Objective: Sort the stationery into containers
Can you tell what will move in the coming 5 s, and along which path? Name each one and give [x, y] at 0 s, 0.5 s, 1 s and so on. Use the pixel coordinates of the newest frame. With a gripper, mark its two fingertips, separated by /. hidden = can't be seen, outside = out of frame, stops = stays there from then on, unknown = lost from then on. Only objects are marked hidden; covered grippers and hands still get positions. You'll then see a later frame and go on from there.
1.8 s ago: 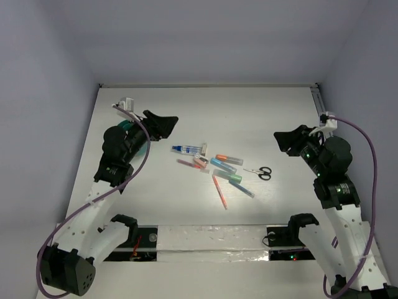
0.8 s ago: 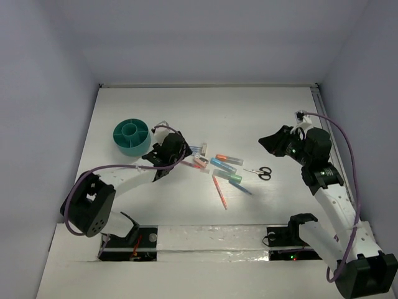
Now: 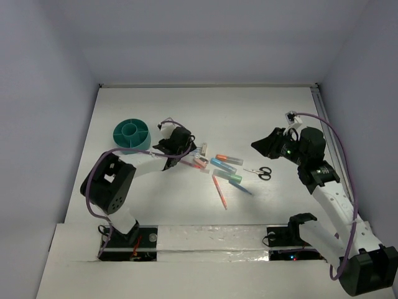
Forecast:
clear bottle with blue cap: [187, 149] [188, 146] [189, 142] [190, 139] [190, 137] [189, 135] hidden hidden [118, 115] [120, 115] [121, 118]
left gripper: [186, 143]/[185, 155] [186, 141]/[184, 150] [186, 138]/[183, 145] [187, 133]/[183, 141] [187, 131]/[183, 138] [187, 127]/[182, 134] [133, 91]/[128, 95] [121, 101]/[116, 107] [115, 107]/[110, 113] [118, 107]/[112, 113] [118, 108]/[114, 115]
right gripper: [251, 146]/[252, 143] [249, 147]/[250, 144] [248, 148]/[249, 145] [248, 148]/[249, 145] [248, 148]/[249, 146] [247, 149]/[248, 146] [241, 153]/[242, 151] stops

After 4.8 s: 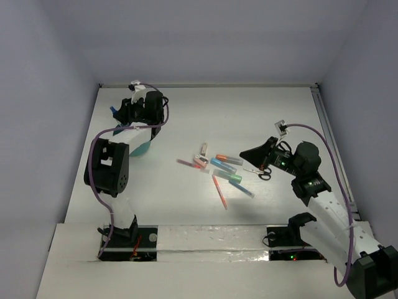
clear bottle with blue cap: [121, 118] hidden hidden hidden hidden [132, 129] stops
small white eraser: [204, 149] [204, 149] [204, 149] [204, 149] [204, 149] [204, 149] [205, 149] [193, 139] [161, 116] [144, 119] [141, 116]
left gripper: [119, 110]/[113, 116] [117, 105]/[114, 114] [115, 99]/[115, 111] [138, 115]/[138, 124] [162, 132]/[160, 137] [171, 142]/[170, 146] [165, 145]/[164, 149] [159, 143]/[158, 146] [149, 138]/[149, 141] stops
right gripper: [239, 156]/[241, 153] [239, 156]/[240, 153] [239, 156]/[240, 153] [226, 152]/[230, 151] [213, 149]/[219, 149] [202, 146]/[211, 147] [202, 146]/[209, 146] [191, 136]/[194, 136] [157, 110]/[159, 107] [141, 113]/[143, 110] [138, 111]/[140, 108]

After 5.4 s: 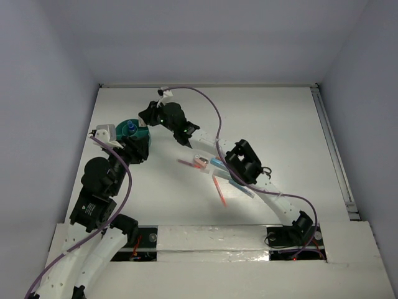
pink mini stapler: [201, 161] [201, 161] [201, 161] [201, 161] [201, 161] [202, 159] [186, 141] [146, 109] [141, 113] [140, 116] [141, 121]
right gripper: [139, 116]/[141, 113] [146, 128]/[140, 120] [181, 133]/[189, 140] [191, 156]/[201, 153] [195, 161]/[204, 156] [198, 159]/[204, 155] [183, 141]/[189, 138] [144, 110]/[142, 105] [139, 113]/[138, 108] [137, 115]/[137, 110] [139, 120]/[138, 115]

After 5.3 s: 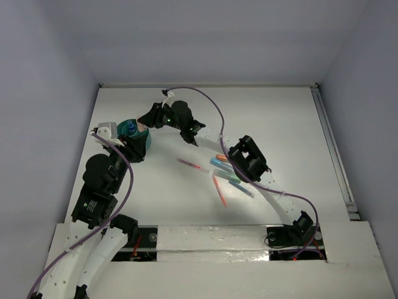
left gripper: [146, 135]/[146, 138] [146, 135]/[146, 138] [147, 135]/[147, 138] [146, 135]/[146, 138] [146, 135]/[146, 138] [146, 135]/[146, 138] [150, 135]/[150, 138] [159, 136]/[159, 139] [161, 137]/[161, 140] [159, 136]/[158, 140] [157, 136]/[157, 139]
right gripper: [139, 123]/[139, 118] [141, 128]/[139, 122] [144, 131]/[140, 125] [143, 134]/[142, 129] [141, 134]/[142, 131] [141, 132]/[142, 129] [159, 133]/[160, 130] [203, 149]/[208, 148] [227, 164]/[236, 163] [223, 159]/[231, 155] [223, 155]/[230, 152]

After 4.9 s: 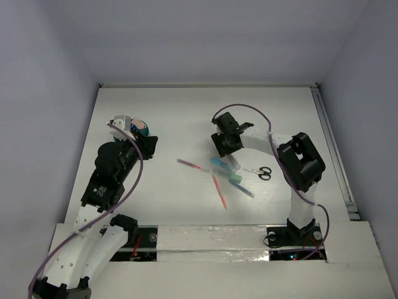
orange-capped highlighter: [231, 159] [236, 155] [184, 137] [147, 124] [138, 123] [139, 131] [143, 134] [144, 134] [144, 134] [144, 134] hidden
blue-capped highlighter: [223, 166] [223, 166] [223, 166] [223, 166] [223, 166] [223, 166] [223, 166] [223, 166] [223, 166] [225, 162] [193, 149]
blue pen: [241, 189] [241, 189] [241, 189] [241, 189] [241, 189] [241, 189] [241, 189] [241, 189] [241, 189] [239, 197] [238, 204]
left gripper: [158, 136]/[157, 140] [155, 136]/[154, 139] [143, 134]/[143, 137] [136, 134]/[136, 137] [137, 134]/[137, 137] stops
right gripper: [221, 157]/[229, 153] [228, 149]/[234, 147] [179, 132]/[182, 128] [144, 118]/[145, 114] [135, 117]/[136, 113] [138, 129]/[136, 123] [153, 139]/[146, 128] [188, 145]/[188, 139] [211, 161]/[220, 157] [218, 162]/[225, 157] [187, 147]/[191, 143]

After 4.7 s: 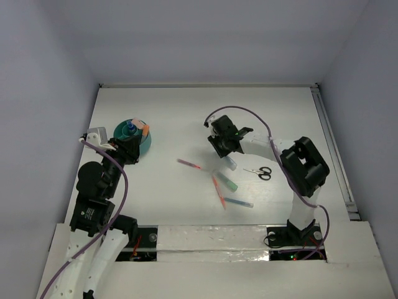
blue-capped highlighter: [226, 159] [171, 142] [137, 130] [138, 129] [142, 136] stops
green-capped highlighter: [225, 181] [225, 181] [225, 181] [225, 181] [225, 181] [225, 181] [225, 181] [230, 174] [180, 137] [142, 127] [130, 131]
thin orange pen: [219, 192] [215, 194] [211, 194] stops
right gripper: [220, 158]/[226, 154] [165, 139]/[169, 135] [131, 126]/[134, 122] [141, 123]/[140, 118] [167, 124]/[160, 115] [203, 162]/[210, 156] [216, 176]/[224, 171] [222, 171]/[228, 167] [174, 130]/[177, 127] [137, 116]/[139, 113] [125, 121]/[128, 117]

